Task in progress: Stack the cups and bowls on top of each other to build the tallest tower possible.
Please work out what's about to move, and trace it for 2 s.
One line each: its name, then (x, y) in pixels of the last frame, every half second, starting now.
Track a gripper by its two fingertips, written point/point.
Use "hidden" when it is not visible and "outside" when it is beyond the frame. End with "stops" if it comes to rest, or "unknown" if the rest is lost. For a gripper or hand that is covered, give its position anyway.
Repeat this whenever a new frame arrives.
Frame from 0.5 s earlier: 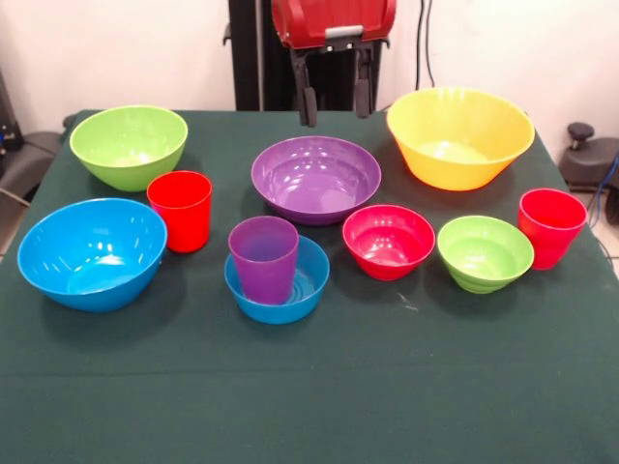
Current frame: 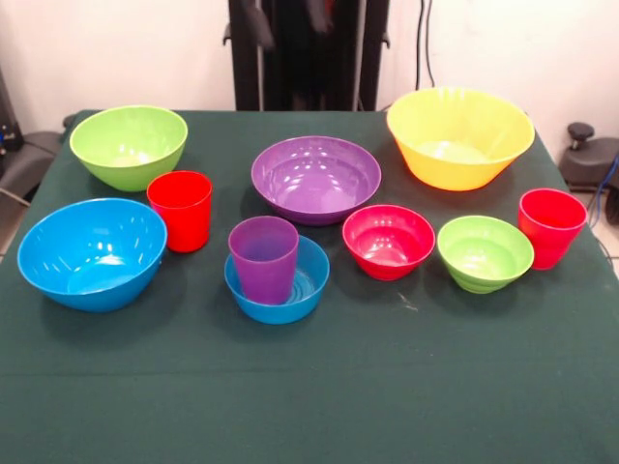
gripper: (328, 35)/(285, 48) outside outside outside outside

